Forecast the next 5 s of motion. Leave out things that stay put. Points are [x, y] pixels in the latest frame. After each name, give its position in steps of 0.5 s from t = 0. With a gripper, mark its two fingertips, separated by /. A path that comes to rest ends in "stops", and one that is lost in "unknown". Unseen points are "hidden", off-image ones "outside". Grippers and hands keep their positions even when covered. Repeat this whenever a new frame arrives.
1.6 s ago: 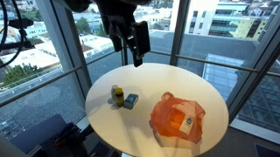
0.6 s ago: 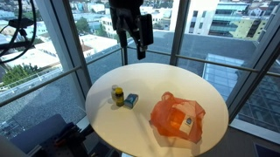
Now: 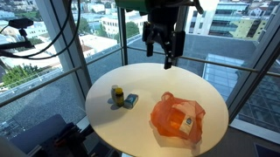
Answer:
gripper: [166, 69]/[150, 57] [180, 83]/[164, 70] [190, 93]/[173, 79] [192, 93]/[175, 79] [193, 96]/[175, 82] [201, 106]/[184, 91] [199, 117]/[184, 102] [195, 122]/[181, 107] [190, 125]/[176, 110] [188, 128]/[174, 114] [186, 130]/[172, 116]

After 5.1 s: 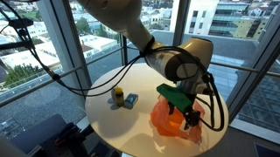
gripper: [185, 129]/[171, 115] [184, 123]/[170, 111] [187, 121]/[172, 110] [187, 121]/[172, 110] [186, 120]/[173, 108] [191, 120]/[177, 109] [195, 122]/[180, 111] [197, 126]/[182, 114] [195, 126]/[180, 114] [192, 125]/[178, 114] [191, 126]/[177, 114]

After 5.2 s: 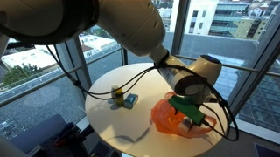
orange plastic bag: [180, 116] [179, 114] [178, 113] [179, 111] [177, 105] [172, 103] [171, 105] [176, 108] [175, 107] [172, 108] [172, 109]
white bottle with blue label: [185, 124] [186, 121] [186, 119] [186, 115] [184, 107] [178, 102] [178, 103] [183, 107] [182, 110] [176, 113] [176, 115]
gripper: [191, 127]/[176, 115] [189, 126]/[179, 117] [189, 124]/[181, 117] [190, 120]/[182, 114] [190, 110]/[182, 104] [184, 104]/[176, 97] [181, 105]/[173, 99] [189, 109]/[181, 103] [186, 113]/[178, 107] [182, 116]/[174, 110] [185, 117]/[171, 106]

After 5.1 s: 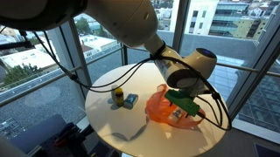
orange plastic bag: [172, 109] [173, 109] [172, 108] [172, 108] [172, 108] [171, 107] [170, 103] [169, 104] [169, 105] stops
white bottle with blue label: [176, 115] [176, 115] [176, 115] [176, 116] [175, 115] [173, 113] [174, 108] [170, 106] [164, 105] [161, 104] [160, 105]
gripper: [185, 116]/[171, 106] [181, 115]/[167, 105] [179, 114]/[165, 104] [180, 114]/[167, 104] [180, 115]/[169, 108] [179, 113]/[172, 108] [182, 108]/[174, 103] [176, 107]/[168, 101] [170, 108]/[163, 101] [166, 107]/[159, 100] [166, 108]/[158, 101]

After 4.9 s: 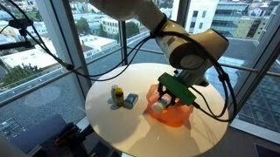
orange plastic bag: [170, 106] [169, 107] [169, 109] [169, 110] [167, 114] [167, 116] [166, 115] [167, 115] stops
white bottle with blue label: [161, 105] [159, 108] [155, 110] [150, 112] [147, 122] [147, 126] [147, 126] [147, 124] stops
gripper: [166, 107]/[159, 100] [164, 110]/[156, 104] [158, 105]/[150, 100] [155, 108]/[147, 104] [153, 119]/[145, 115] [153, 123]/[144, 120] [162, 119]/[146, 114] [169, 109]/[153, 103] [170, 103]/[153, 96] [166, 103]/[149, 94] [166, 112]/[148, 102]

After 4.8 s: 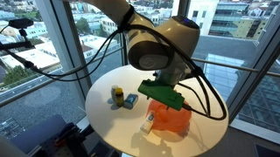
gripper: [166, 108]/[148, 99] [163, 118]/[146, 108] [162, 120]/[145, 111] [160, 123]/[143, 114] [157, 129]/[140, 121] [154, 131]/[138, 124] [153, 128]/[137, 120] [151, 127]/[134, 118] [147, 125]/[132, 115] [149, 124]/[136, 114] [154, 125]/[141, 115]

